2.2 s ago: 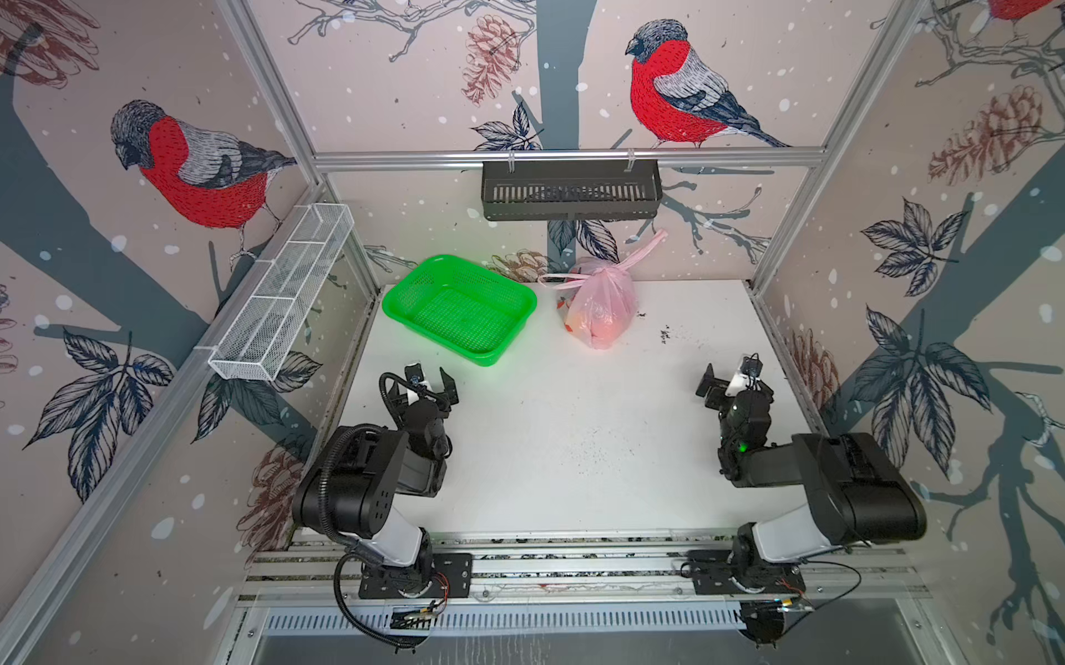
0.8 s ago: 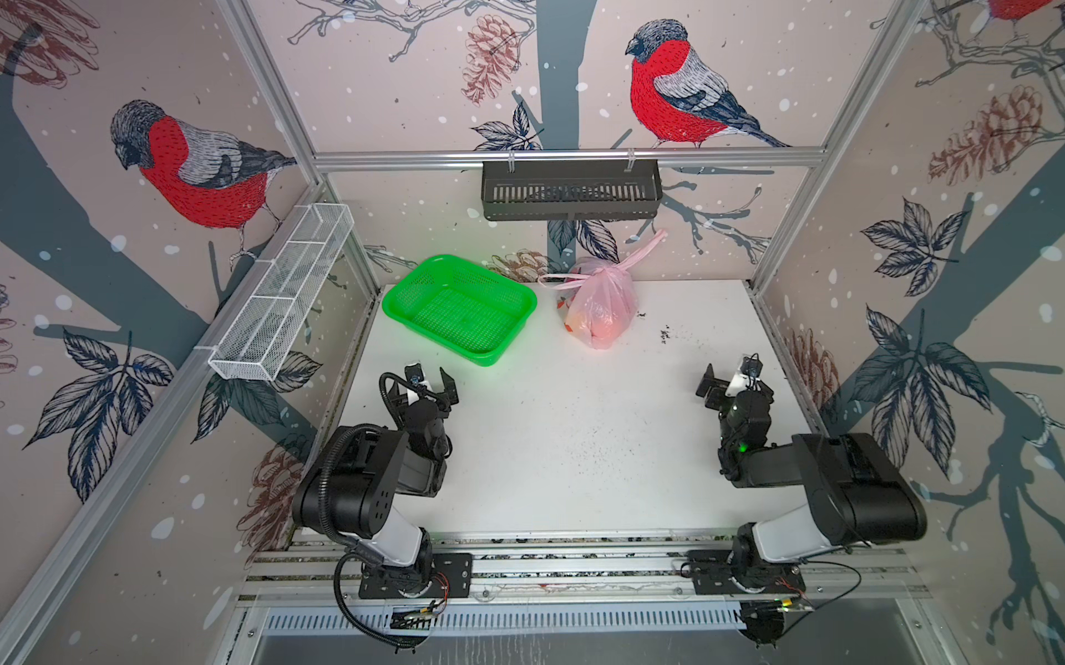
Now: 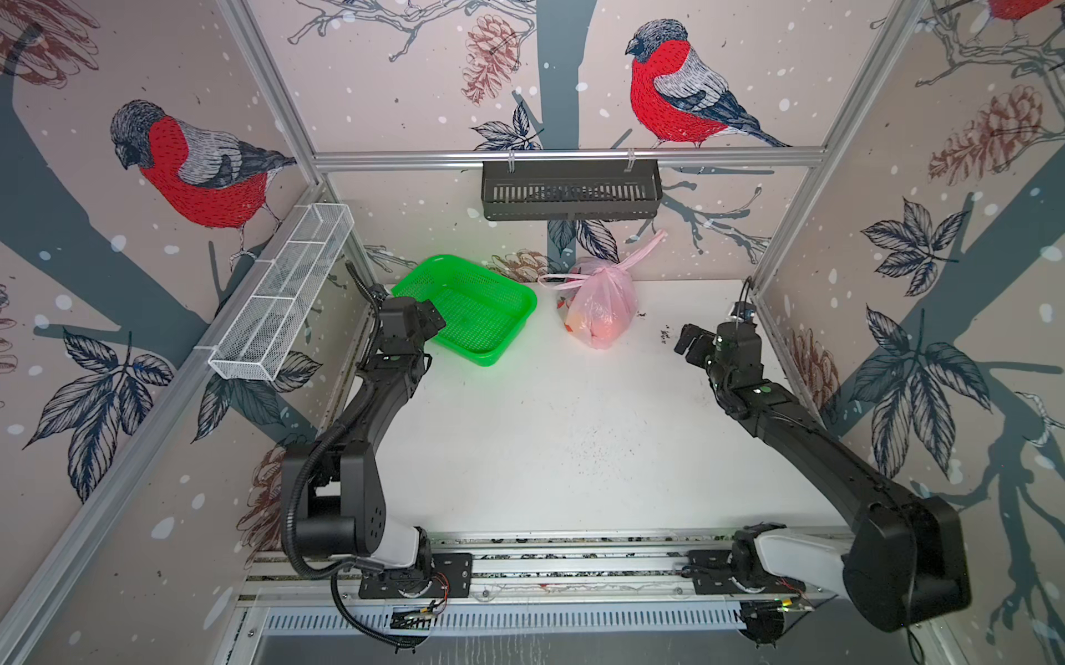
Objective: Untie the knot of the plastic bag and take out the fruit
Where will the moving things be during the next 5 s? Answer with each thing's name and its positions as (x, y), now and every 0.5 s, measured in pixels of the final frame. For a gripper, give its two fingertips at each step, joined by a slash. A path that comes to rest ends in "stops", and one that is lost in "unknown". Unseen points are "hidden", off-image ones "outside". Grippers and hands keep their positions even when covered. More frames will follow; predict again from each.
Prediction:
green plastic basket: (459, 309) (459, 309) (461, 304) (472, 327) (544, 372) (627, 394) (675, 405) (686, 406) stops
robot's left gripper: (391, 326)/(427, 304) (420, 348)/(442, 324) (439, 340)/(442, 336) (440, 356)/(442, 353) (497, 393)/(500, 391) (578, 402)/(582, 400) (618, 415)/(622, 414) (630, 411)/(634, 409) (628, 408)/(632, 407) (623, 402)/(639, 399) (583, 334)/(610, 327)
robot's right gripper: (686, 328)/(725, 344) (658, 340)/(698, 351) (651, 337)/(691, 347) (650, 343)/(691, 353) (708, 353)/(751, 373) (772, 371)/(813, 404) (778, 378)/(817, 412) (773, 377)/(811, 410) (767, 378)/(805, 410) (764, 378)/(802, 409) (733, 366)/(774, 389)

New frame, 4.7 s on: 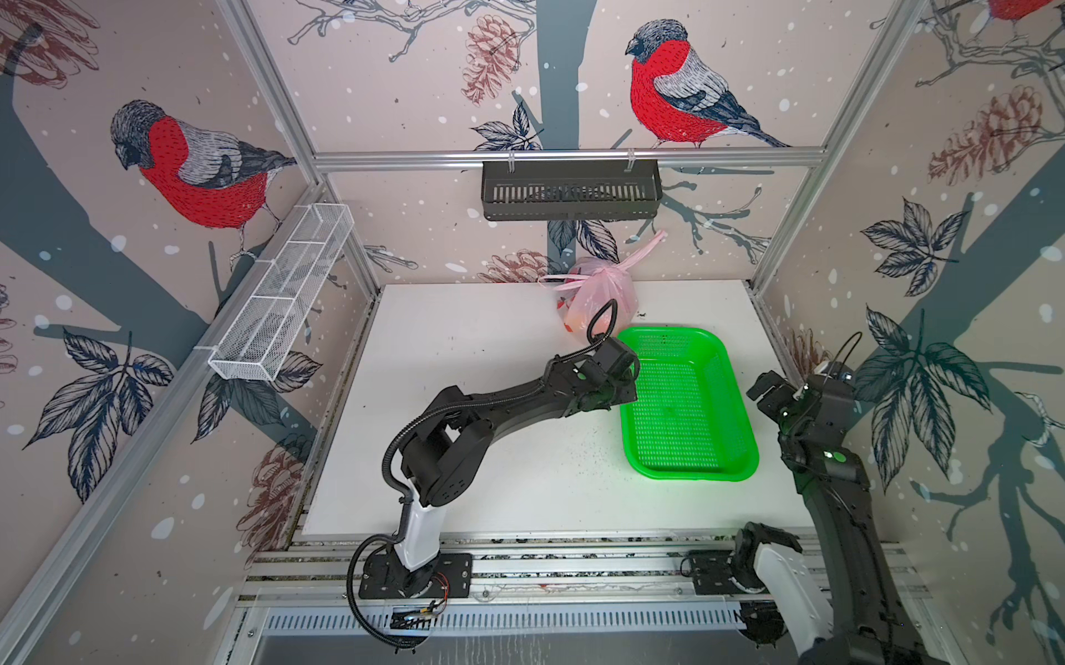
pink plastic bag: (599, 303) (599, 303) (599, 303) (599, 303) (584, 310) (548, 350) (523, 381) (522, 388) stops
robot's left gripper: (616, 388)/(635, 384) (573, 306)/(604, 302) (570, 294)/(600, 296) (584, 297)/(597, 297) (556, 311)/(557, 311) (510, 363)/(511, 363) (531, 412)/(532, 411) (496, 366)/(517, 360) (476, 352)/(497, 342) (494, 351)/(511, 341) (503, 351)/(504, 351)
robot's right gripper: (761, 376)/(799, 406) (715, 366)/(757, 385) (703, 362)/(747, 380) (701, 359)/(744, 376) (689, 362)/(731, 377) (638, 363)/(680, 370) (569, 367)/(611, 366) (559, 369)/(596, 367) (514, 365)/(543, 359) (519, 376)/(530, 373) (529, 382)/(531, 381)

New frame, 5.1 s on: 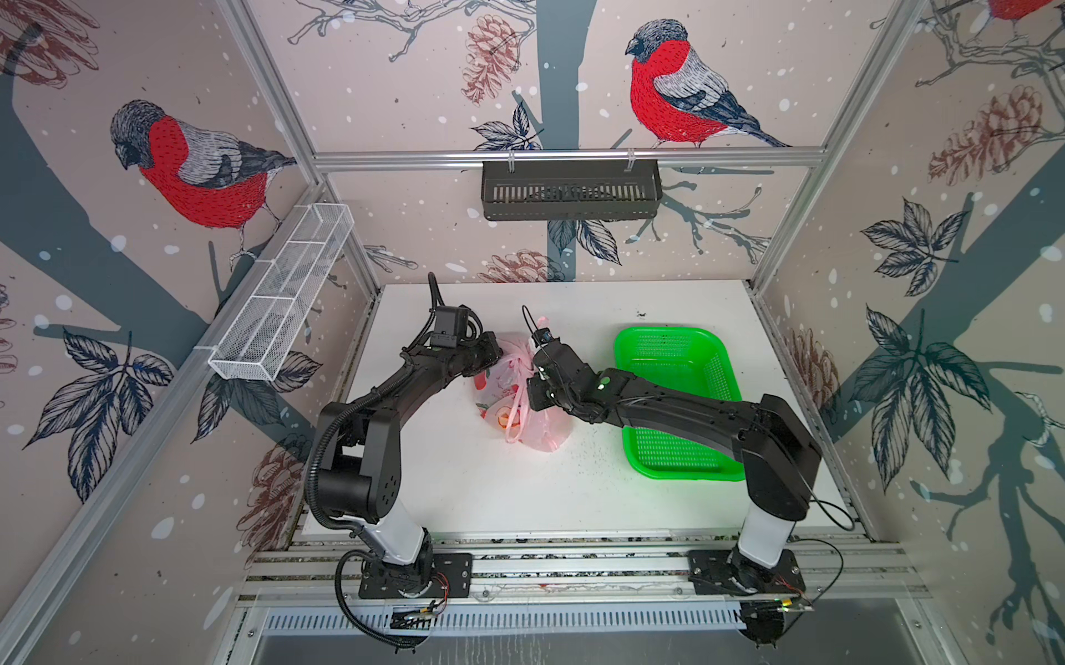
robot's left gripper: (502, 351)/(503, 351) (496, 341)/(512, 334) (504, 356)/(529, 349) (507, 357)/(508, 356) (467, 365)/(468, 364) (454, 387)/(463, 380) (448, 380)/(468, 365) (434, 381)/(460, 365) (430, 388)/(459, 372) (435, 390)/(469, 374) (450, 389)/(487, 380)
robot's right gripper: (531, 383)/(533, 382) (539, 385)/(541, 385) (535, 387)/(536, 387) (541, 389)/(542, 389) (577, 375)/(578, 374) (576, 356)/(584, 356) (550, 364)/(574, 359) (512, 346)/(537, 337) (495, 338)/(522, 327) (502, 341)/(512, 337) (520, 356)/(524, 354)

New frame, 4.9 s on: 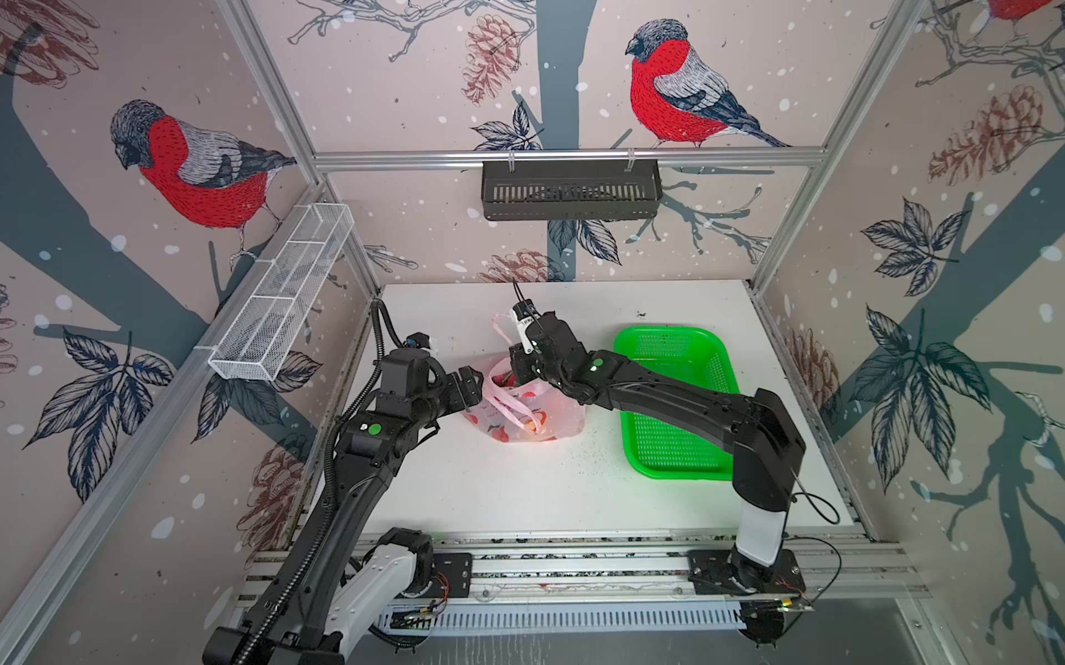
pink plastic bag: (524, 394) (529, 394) (533, 394) (534, 394) (534, 394) (531, 393) (522, 385) (514, 384) (506, 383) (499, 382) (496, 383)
red and green dragon fruit: (513, 381) (521, 378) (528, 375) (530, 374) (531, 374) (528, 374) (510, 371) (501, 371) (494, 371) (487, 371) (485, 372)
robot's left gripper: (446, 388)/(481, 376) (465, 406)/(504, 401) (485, 403)/(521, 398) (509, 393)/(537, 381) (524, 388)/(541, 380) (511, 357)/(512, 356) (478, 328)/(479, 327) (458, 304)/(459, 304) (457, 317)/(457, 317) (456, 375)/(456, 375) (453, 386)/(453, 385)
robot's right gripper: (511, 350)/(516, 348) (537, 363)/(541, 362) (546, 362)/(550, 361) (551, 365)/(554, 365) (555, 365)/(558, 364) (563, 362)/(565, 361) (555, 338)/(558, 338) (552, 293)/(553, 292) (548, 314)/(550, 314) (569, 379)/(571, 379) (573, 381)/(586, 378)

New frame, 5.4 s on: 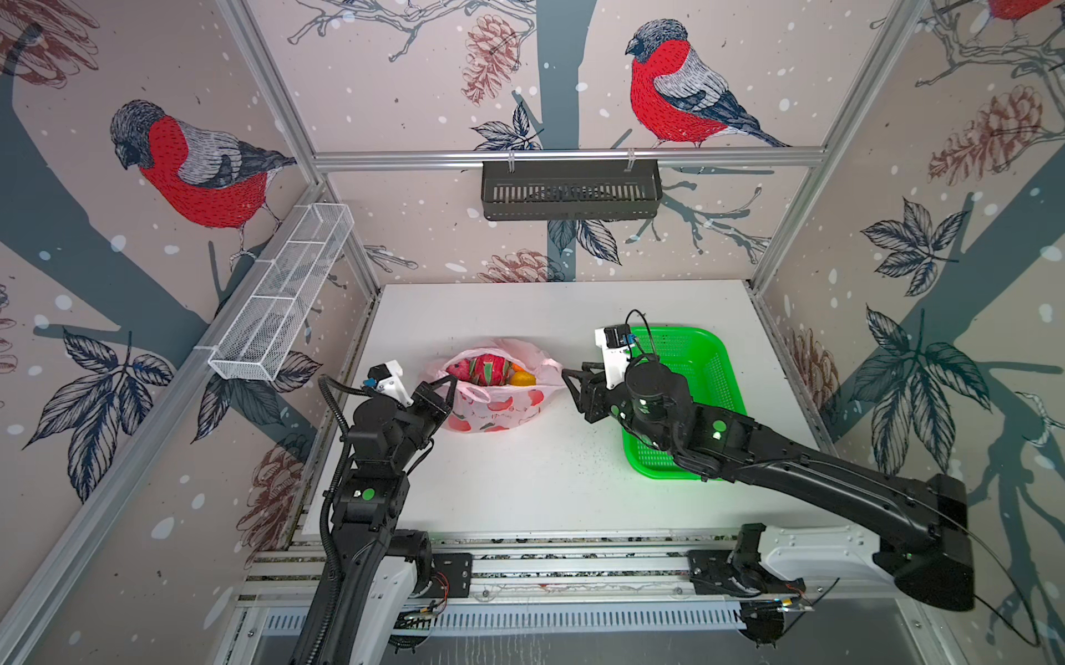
robot's left gripper: (453, 377)/(454, 376) (457, 377)/(457, 377) (456, 388)/(456, 388) (456, 400)/(456, 400) (458, 416)/(459, 415) (462, 426)/(462, 426) (464, 428)/(465, 428) (469, 430)/(470, 430) stops
robot's right gripper: (563, 373)/(582, 367) (493, 340)/(511, 332) (480, 368)/(489, 364) (492, 401)/(499, 397) (508, 444)/(514, 441) (494, 419)/(502, 416) (503, 395)/(510, 393) (541, 400)/(547, 399) (535, 405)/(544, 404) (504, 397)/(518, 395) (496, 374)/(514, 373)

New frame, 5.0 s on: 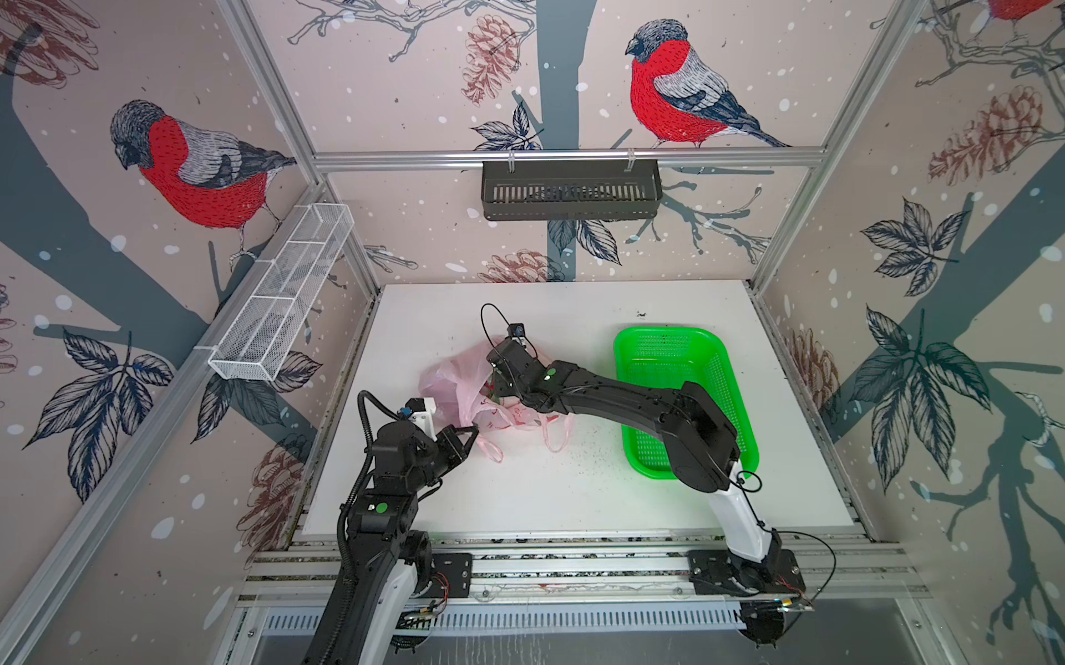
round yellow fruit: hidden hidden hidden hidden hidden hidden (505, 388) (505, 385) (507, 377) (514, 367) (562, 352)
red and green dragon fruit: (494, 389) (494, 389) (494, 389) (495, 389) (496, 387) (496, 385) (494, 380) (492, 375) stops
robot's left gripper: (476, 430)/(477, 429) (477, 429)/(477, 429) (477, 430)/(478, 429) (477, 428)/(478, 427) (477, 427)/(478, 427) (477, 427)/(478, 427) (475, 418)/(476, 417) (475, 410)/(476, 410) (475, 408)/(476, 408) stops
robot's right gripper: (496, 374)/(514, 373) (498, 369)/(522, 367) (501, 376)/(529, 374) (505, 383)/(536, 381) (506, 383)/(534, 381) (511, 383)/(526, 382) (504, 388)/(521, 385) (501, 388)/(519, 385) (498, 382)/(516, 378) (511, 371)/(529, 368) (577, 355)/(596, 356)

